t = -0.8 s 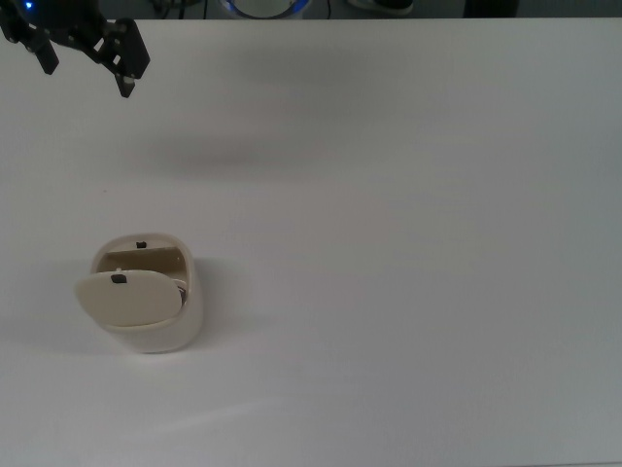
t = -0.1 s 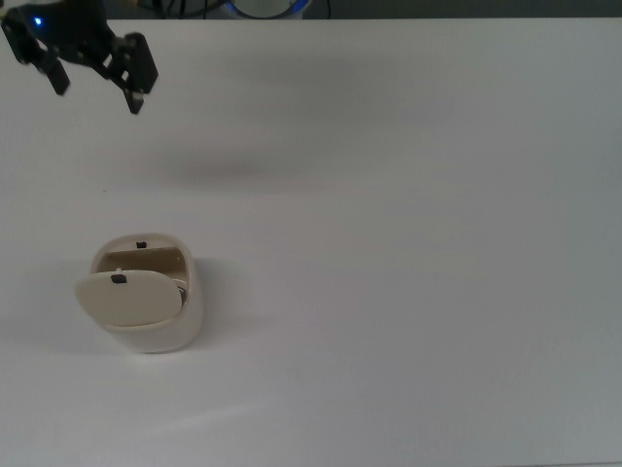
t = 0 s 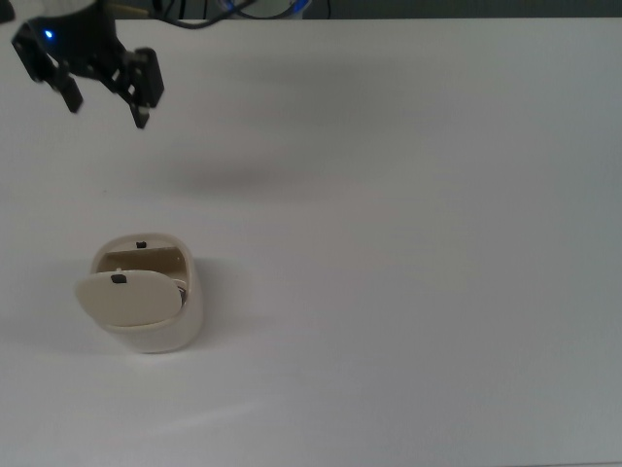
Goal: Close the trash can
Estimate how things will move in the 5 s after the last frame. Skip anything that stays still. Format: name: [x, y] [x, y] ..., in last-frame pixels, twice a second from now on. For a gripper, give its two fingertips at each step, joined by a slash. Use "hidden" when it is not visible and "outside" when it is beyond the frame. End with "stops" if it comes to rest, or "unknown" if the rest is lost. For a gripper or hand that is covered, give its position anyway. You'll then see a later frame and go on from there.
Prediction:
cream trash can lid: [129, 298] [129, 298] [129, 298] [130, 295] [132, 286] [136, 280] stops
gripper: [83, 113]/[144, 127] [109, 214]/[158, 226] [112, 260]/[118, 261] [112, 301]/[113, 302] [144, 264]/[145, 264] [164, 250]/[165, 250] [161, 251]/[161, 252] [160, 252]/[161, 252] [164, 252]/[171, 254] [130, 207]/[176, 219] [128, 155]/[196, 170]

